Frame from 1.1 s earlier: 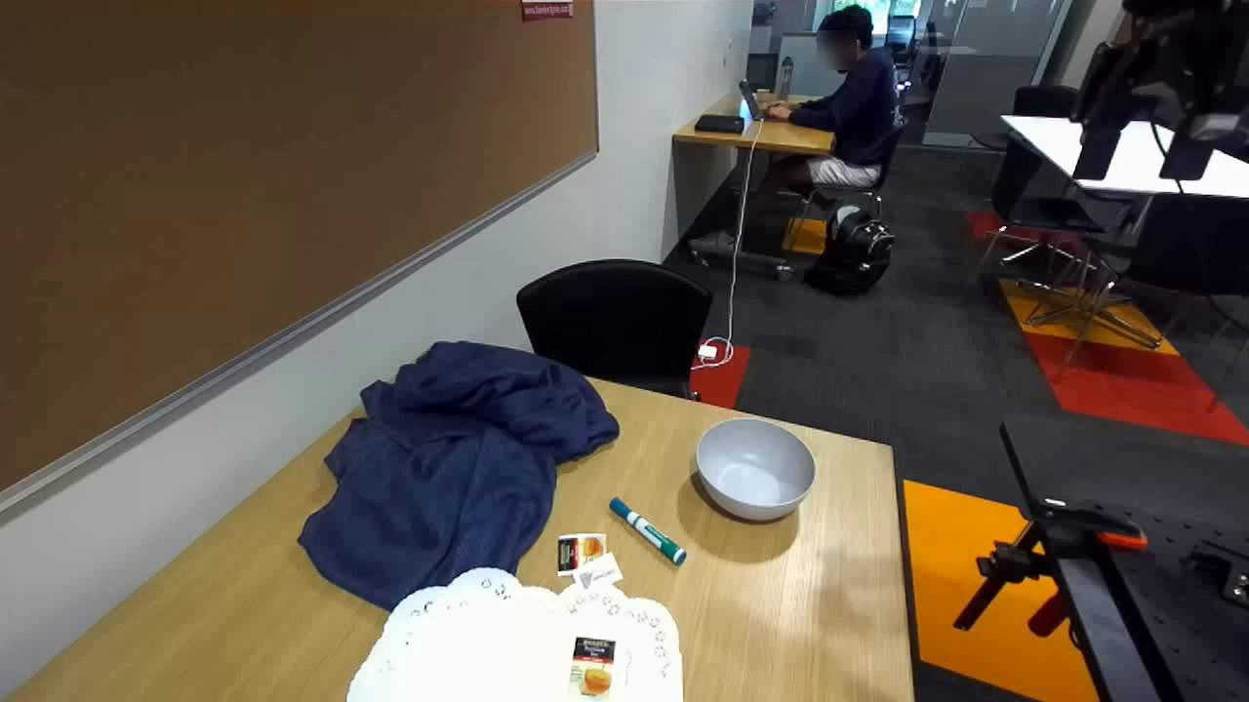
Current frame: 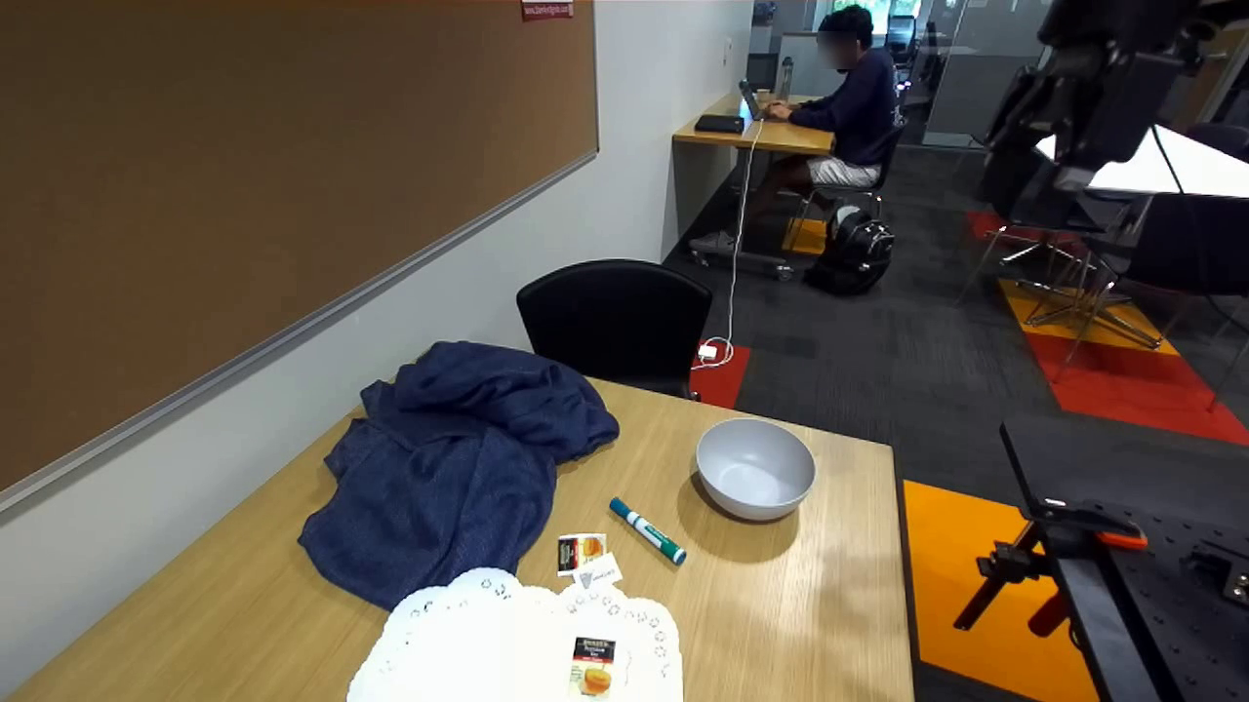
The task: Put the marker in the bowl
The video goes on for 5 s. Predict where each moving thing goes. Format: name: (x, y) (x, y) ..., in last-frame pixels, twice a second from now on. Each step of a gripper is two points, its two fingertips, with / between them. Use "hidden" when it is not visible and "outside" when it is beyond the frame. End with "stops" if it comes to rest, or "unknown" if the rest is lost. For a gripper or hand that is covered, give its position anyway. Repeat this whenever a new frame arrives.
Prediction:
gripper: (979, 201)/(1030, 221) (864, 251)/(877, 285) (786, 312)/(772, 355) (752, 356)/(724, 398) (745, 405)/(717, 449) (741, 416)/(713, 461) (716, 434)/(685, 477) (693, 456)/(660, 497) (689, 481)/(657, 522) (674, 490)/(642, 531) (651, 504)/(630, 533)

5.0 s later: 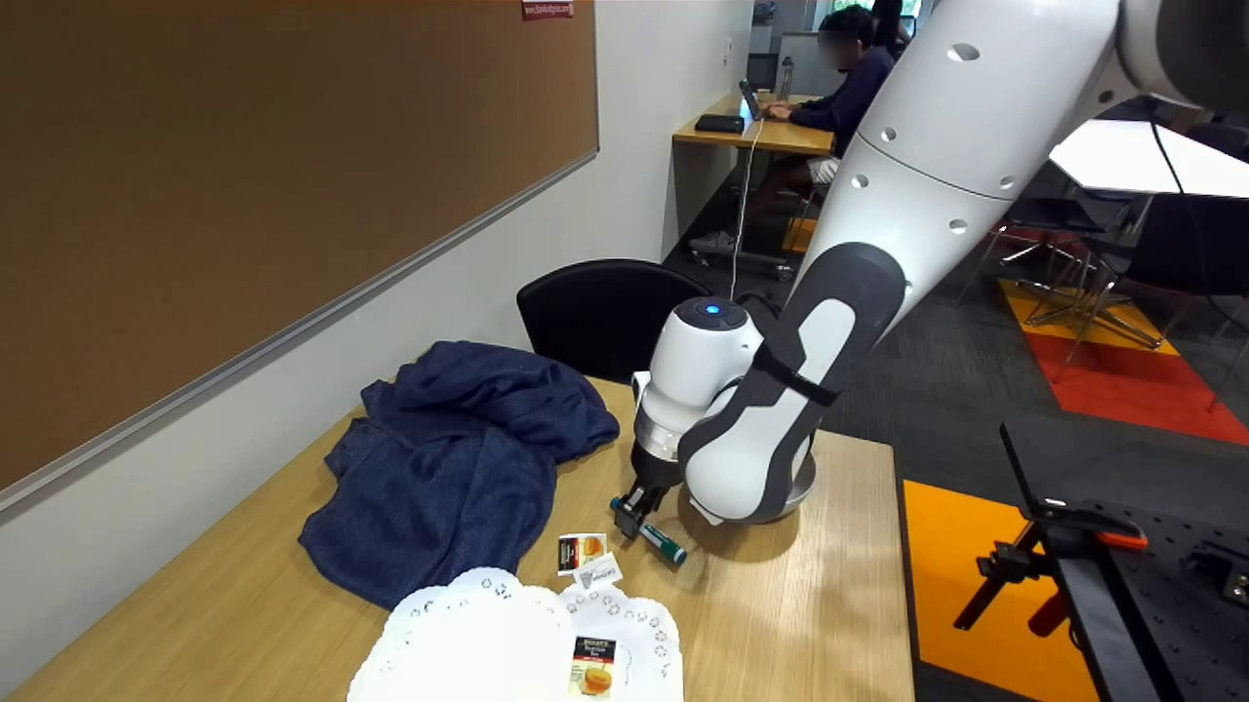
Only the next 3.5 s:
green and white marker: (646, 530) (646, 532) (648, 526) (638, 504) (656, 459) (714, 419) (742, 411) (752, 450)
gripper: (651, 504)/(630, 533) (641, 518)/(632, 529) (646, 519)/(638, 528) (630, 498)/(623, 507) (652, 448)/(644, 457) (716, 405)/(707, 412) (741, 400)/(731, 405) (760, 415)/(741, 424)

